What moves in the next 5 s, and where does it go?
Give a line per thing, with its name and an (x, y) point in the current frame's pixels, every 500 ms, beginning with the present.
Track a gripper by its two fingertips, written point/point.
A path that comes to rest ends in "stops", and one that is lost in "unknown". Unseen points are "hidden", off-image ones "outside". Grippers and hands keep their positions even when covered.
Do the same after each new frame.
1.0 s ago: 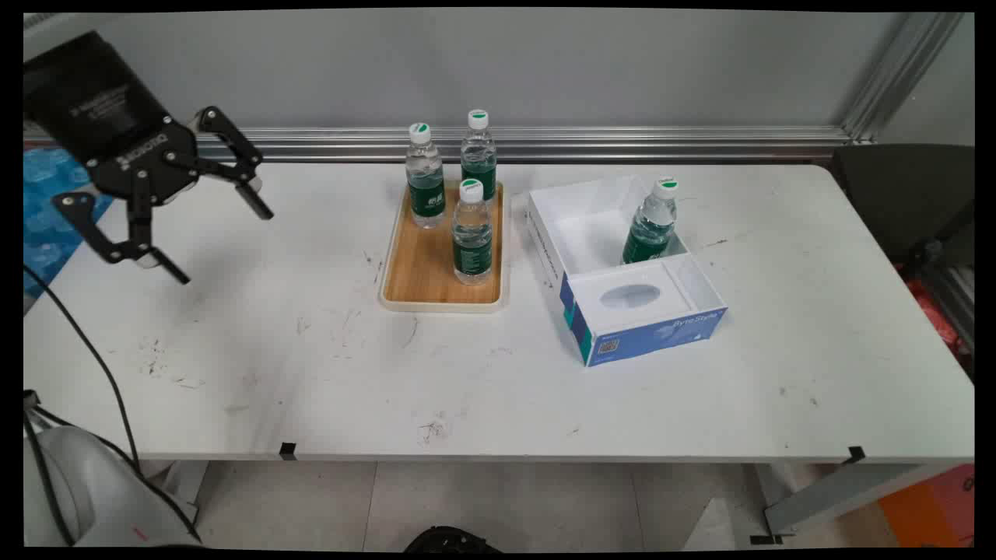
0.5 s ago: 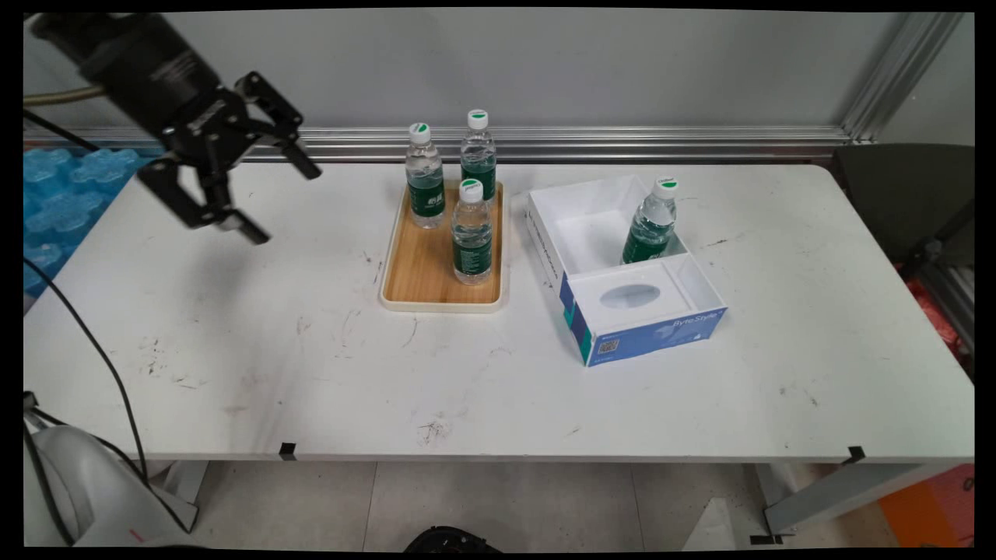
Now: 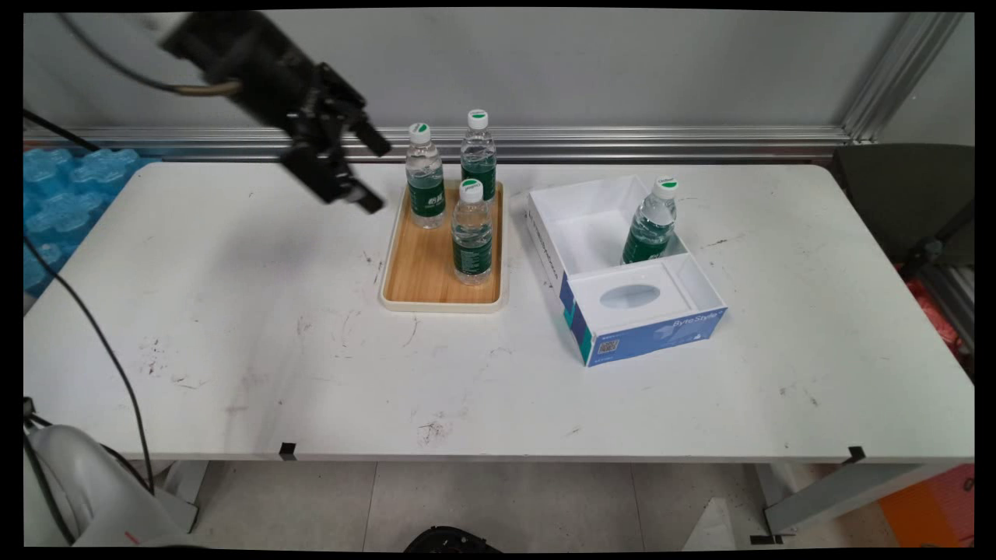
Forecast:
clear water bottle with green label: (650, 226) (650, 226) (650, 226) (650, 226) (650, 226) (650, 221) (650, 215) (649, 209) (631, 164) (607, 119) (510, 103)
black two-finger gripper: (377, 207)/(384, 149) (477, 198)/(463, 152) (541, 213)/(520, 171) (594, 232)/(574, 190) (632, 243)/(614, 202) (643, 238)/(627, 200) (651, 230)/(636, 195) (659, 223)/(645, 190) (642, 179)/(629, 147) (618, 134)/(605, 103) (519, 114)/(510, 85)

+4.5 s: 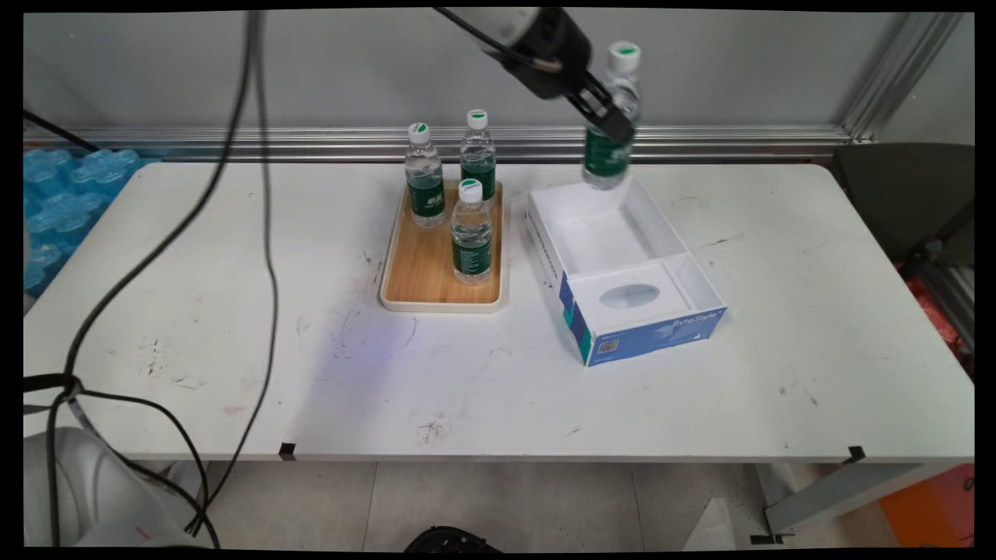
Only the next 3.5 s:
clear water bottle with green label: (613, 120) (516, 104) (419, 88) (369, 113) (358, 151) (376, 195) (402, 222) (414, 229)
black two-finger gripper: (624, 135)/(612, 104) (526, 116)/(516, 86) (427, 96)/(420, 68) (376, 124)/(373, 97) (363, 164)/(365, 138) (377, 209)/(384, 184) (401, 235)/(408, 209) (406, 251)/(417, 210)

